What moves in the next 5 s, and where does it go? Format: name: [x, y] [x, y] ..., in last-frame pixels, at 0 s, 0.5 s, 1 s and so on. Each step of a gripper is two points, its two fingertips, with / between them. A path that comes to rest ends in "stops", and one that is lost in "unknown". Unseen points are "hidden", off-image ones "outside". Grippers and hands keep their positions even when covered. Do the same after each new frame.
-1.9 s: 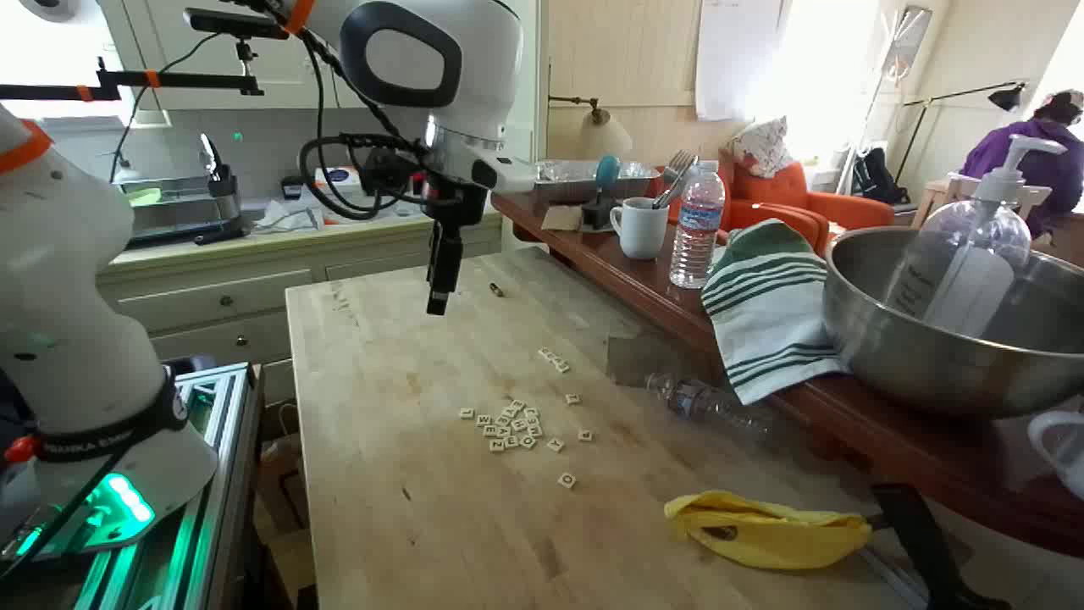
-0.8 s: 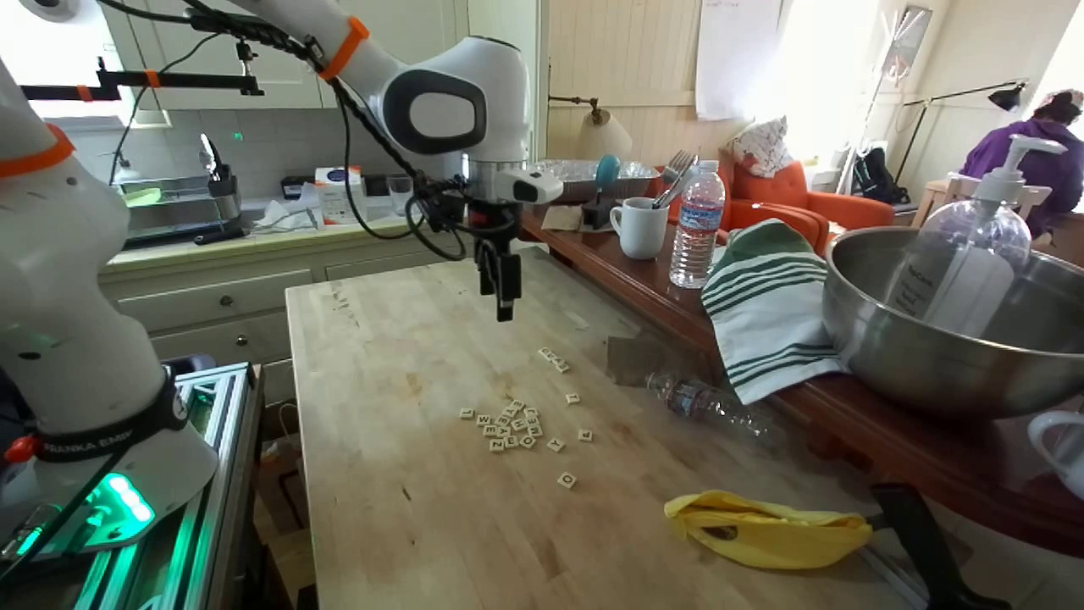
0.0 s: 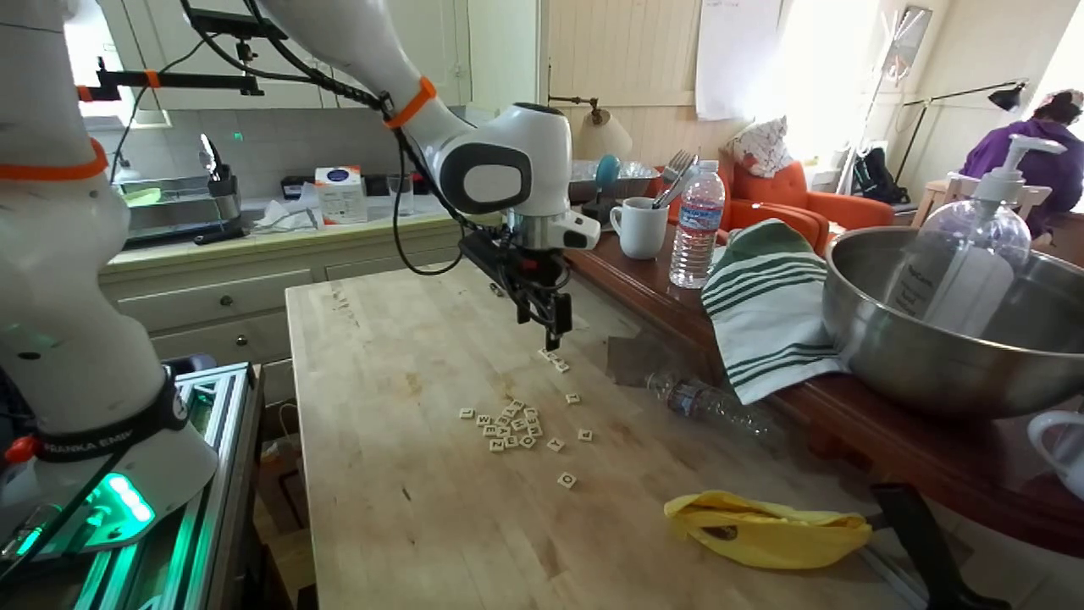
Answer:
gripper: [553, 349]/[525, 324] [561, 352]/[534, 329] [561, 365]/[550, 355] [562, 359]/[562, 359] [562, 359]/[562, 359] [565, 360]/[565, 359] [571, 366]/[570, 366] [574, 377]/[574, 376] [577, 388]/[577, 387] stops

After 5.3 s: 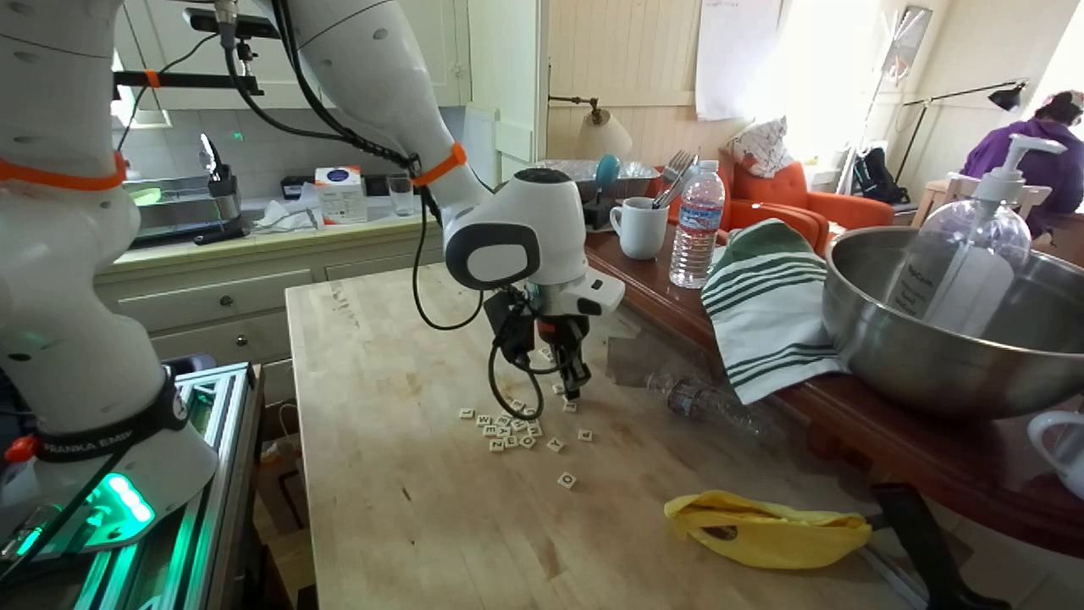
gripper: [573, 397]/[573, 396] [575, 393]/[575, 393] [574, 400]/[574, 400] [574, 407]/[574, 407] [592, 399]/[592, 399] [588, 376]/[587, 376] [581, 369]/[581, 369] [577, 367]/[577, 367] [570, 364]/[570, 364] [566, 363]/[565, 363] [562, 361]/[561, 361]

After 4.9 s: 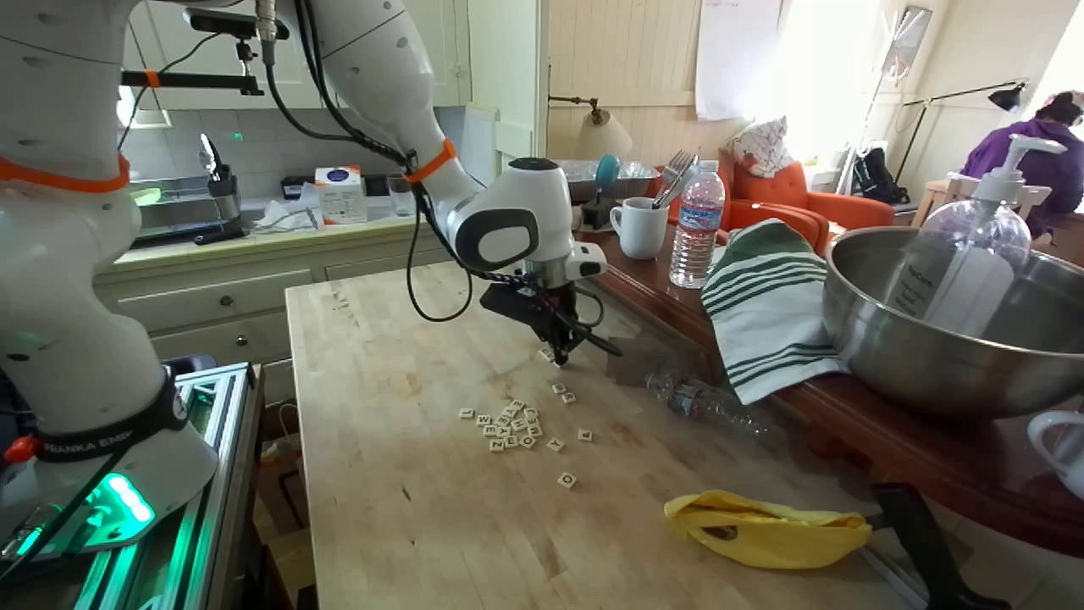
gripper: [563, 362]/[562, 361] [560, 361]/[560, 361] [560, 360]/[559, 360] [560, 360]/[559, 360] [558, 360]/[557, 360] [555, 361]/[554, 361] [555, 361]/[554, 361] [553, 360]/[552, 359] [548, 353]/[548, 353] [540, 379]/[540, 379] [529, 398]/[528, 397]

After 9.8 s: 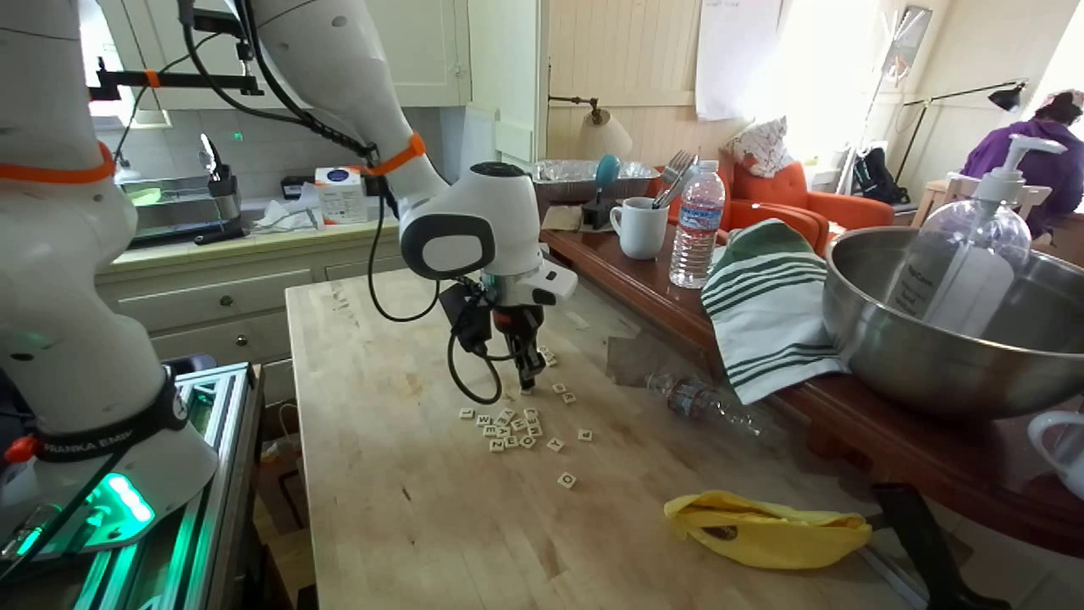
cream letter tile: [527, 390] [536, 386] [546, 382] [550, 378] [552, 374] stops
gripper: [528, 386]/[528, 385] [535, 382]/[535, 381] [548, 379]/[547, 379] [551, 373]/[551, 372] [554, 368]/[554, 368] [556, 365]/[556, 365] [562, 350]/[561, 350] [558, 353]/[558, 353] stops

